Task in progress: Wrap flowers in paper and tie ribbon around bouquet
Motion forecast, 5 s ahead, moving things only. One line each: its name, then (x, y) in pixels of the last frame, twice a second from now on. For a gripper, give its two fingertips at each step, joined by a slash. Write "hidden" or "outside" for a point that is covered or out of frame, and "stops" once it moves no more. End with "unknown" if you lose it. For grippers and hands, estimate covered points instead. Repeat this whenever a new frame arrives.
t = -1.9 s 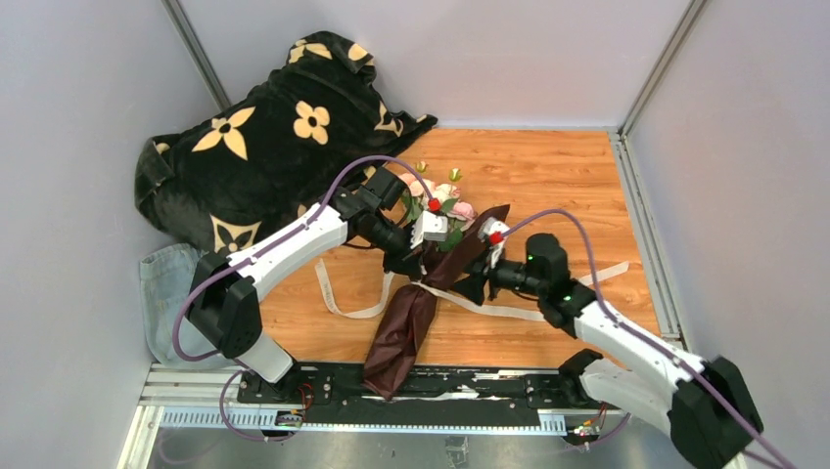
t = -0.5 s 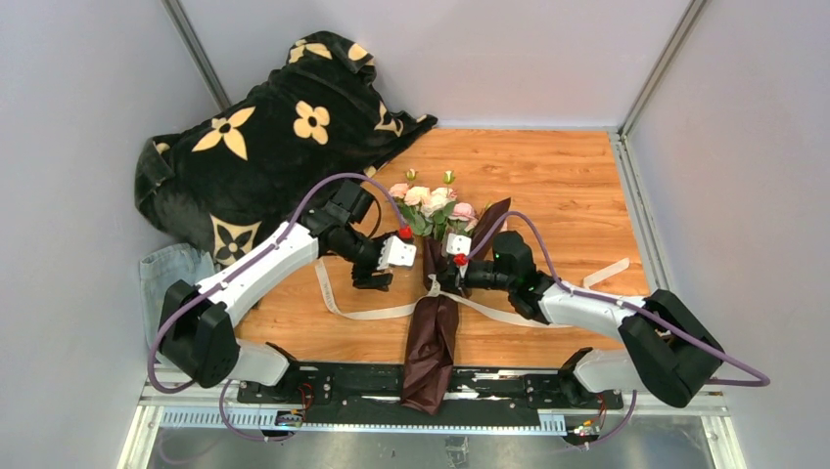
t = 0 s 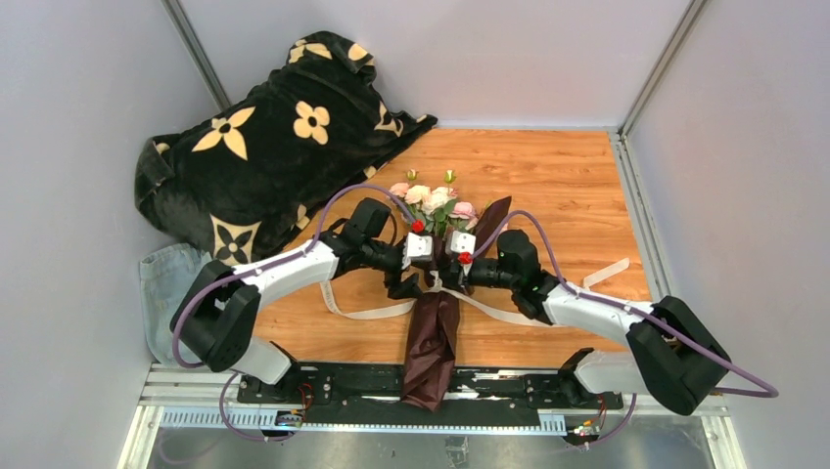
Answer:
robot's left gripper: (427, 269)/(425, 296) (441, 266)/(441, 282) (445, 276)/(444, 283) (446, 280)/(446, 286) (446, 281)/(446, 290) (435, 287)/(435, 294) (433, 290)/(433, 292) stops
robot's right gripper: (428, 275)/(428, 275) (432, 271)/(432, 271) (432, 270)/(433, 269) (436, 276)/(438, 269) (437, 282)/(440, 271) (444, 288)/(448, 277) (445, 291)/(447, 280) (437, 276)/(440, 267) (534, 294)/(544, 299) (530, 316)/(540, 330) (523, 306)/(540, 330)

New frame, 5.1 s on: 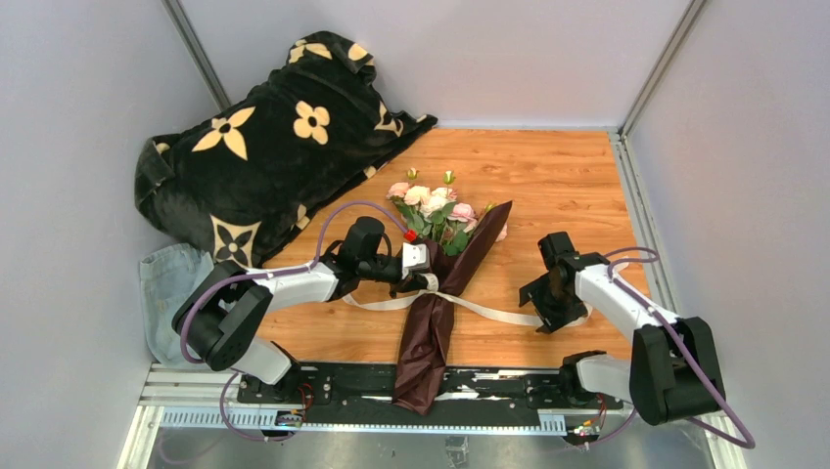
cream ribbon: (462, 302) (467, 299) (433, 274) (422, 269) (425, 277) (425, 280) (424, 280) (417, 280) (411, 280) (406, 278) (401, 274)
robot's left gripper: (433, 287)/(433, 287) (434, 287)/(434, 287) (434, 291)/(434, 291) (430, 293)/(430, 293) (430, 294)/(430, 294) (430, 294)/(430, 294) (430, 294)/(430, 294) (421, 266)/(421, 296) (397, 238)/(409, 259) (410, 231)/(417, 240) (414, 239)/(414, 239)
robot's right gripper: (524, 306)/(539, 329) (530, 299)/(530, 299) (437, 193)/(437, 193) (385, 226)/(391, 222) (427, 257)/(427, 228) (432, 314)/(419, 279) (424, 293)/(423, 290) (428, 290)/(428, 290) (432, 289)/(432, 289) stops

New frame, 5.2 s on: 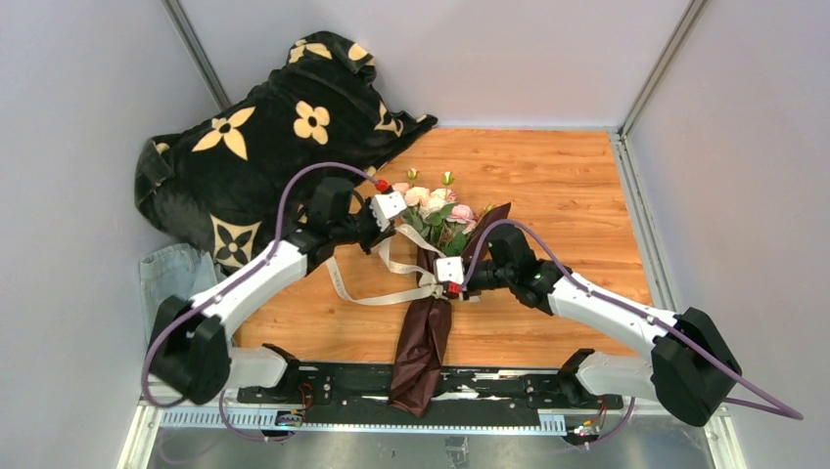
cream ribbon: (399, 272) (419, 280) (428, 287) (429, 293) (426, 298) stops
robot's left gripper: (397, 233)/(397, 233) (422, 285)/(422, 285) (440, 336)/(439, 337) (432, 294)/(411, 325) (403, 248)/(411, 282) (417, 256)/(423, 285) (421, 268)/(423, 277) (423, 270)/(424, 274) (415, 269)/(420, 282) (423, 273)/(425, 278) (425, 276)/(425, 276)
robot's right gripper: (435, 282)/(435, 282) (434, 276)/(434, 276) (432, 271)/(432, 271) (432, 271)/(432, 271) (427, 271)/(427, 271) (418, 271)/(418, 271) (418, 271)/(418, 271) (421, 273)/(421, 272) (421, 274)/(421, 274) (421, 275)/(421, 275) (428, 285)/(430, 273)

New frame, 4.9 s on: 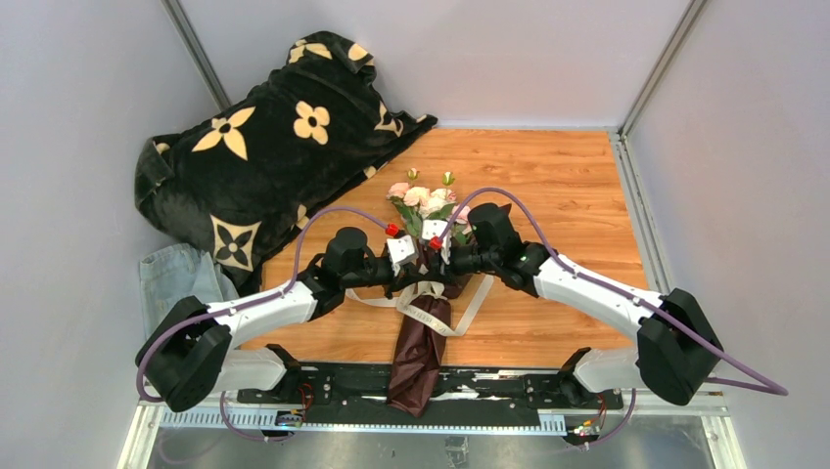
robot's left gripper: (426, 277)/(426, 277) (423, 277)/(423, 277) (420, 276)/(420, 276) (417, 280)/(417, 280) (418, 285)/(418, 285) (417, 286)/(417, 286) (416, 287)/(416, 287) (413, 294)/(413, 294) (404, 310)/(401, 318) (388, 311)/(371, 331) (426, 270)/(428, 285)
robot's right gripper: (422, 278)/(423, 275) (427, 289)/(429, 283) (431, 286)/(437, 278) (440, 281)/(440, 281) (434, 305)/(440, 286) (426, 322)/(429, 304) (428, 308)/(428, 308) (458, 302)/(458, 302) (461, 300)/(461, 300) (455, 304)/(455, 304) (449, 300)/(449, 300)

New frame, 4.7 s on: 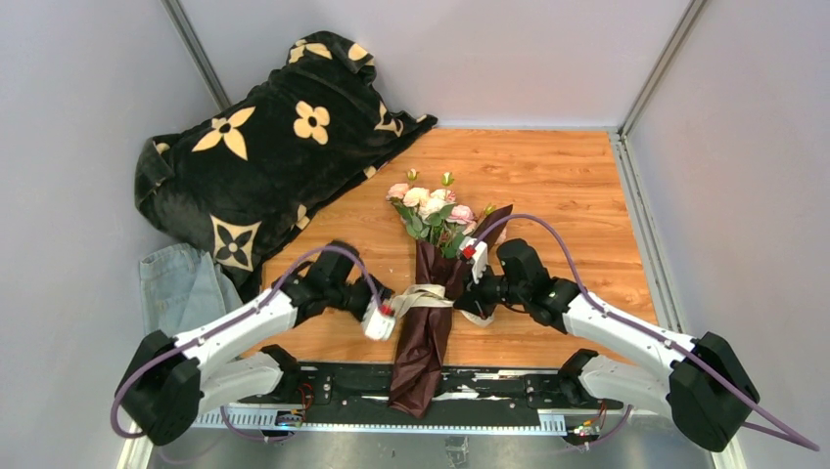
robot's left gripper: (393, 292)/(386, 309) (427, 268)/(429, 283) (427, 277)/(428, 293) (426, 284)/(426, 286) (431, 288)/(431, 288) (433, 285)/(433, 285) (430, 289)/(430, 290) (427, 295)/(427, 297) stops
robot's right gripper: (454, 305)/(454, 305) (447, 298)/(447, 298) (449, 303)/(449, 303) (449, 305)/(449, 305) (438, 307)/(438, 307) (433, 288)/(433, 288) (433, 282)/(433, 282) (441, 279)/(446, 274) (429, 285)/(429, 285) (423, 292)/(425, 290) (426, 291)/(426, 291)

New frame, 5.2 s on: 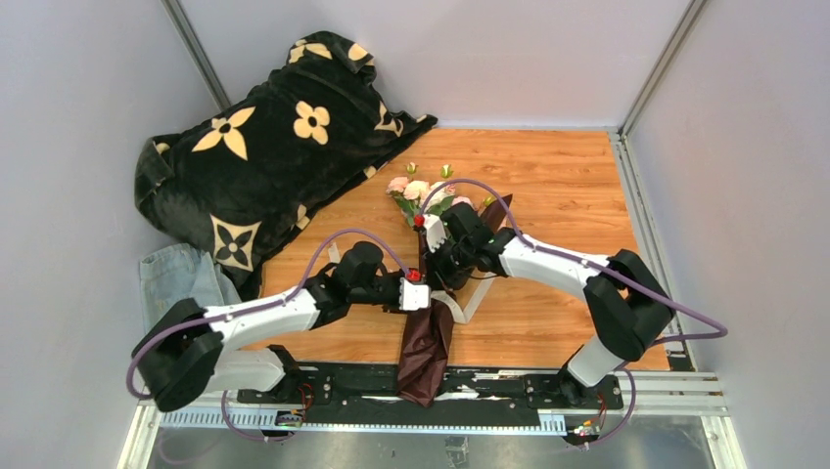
robot's left gripper: (426, 285)/(425, 303) (397, 283)/(394, 309) (397, 285)/(392, 310) (403, 297)/(391, 317) (402, 307)/(398, 314) (396, 306)/(396, 306) (392, 307)/(392, 307) (392, 307)/(392, 307) (377, 291)/(377, 291) (371, 289)/(371, 289) (373, 289)/(368, 298)
robot's right gripper: (426, 289)/(426, 289) (423, 279)/(423, 279) (425, 293)/(428, 290) (422, 300)/(427, 295) (424, 299)/(424, 299) (431, 278)/(431, 278) (450, 272)/(450, 272) (467, 264)/(467, 264) (498, 287)/(498, 287) (510, 291)/(510, 291) (513, 289)/(513, 289)

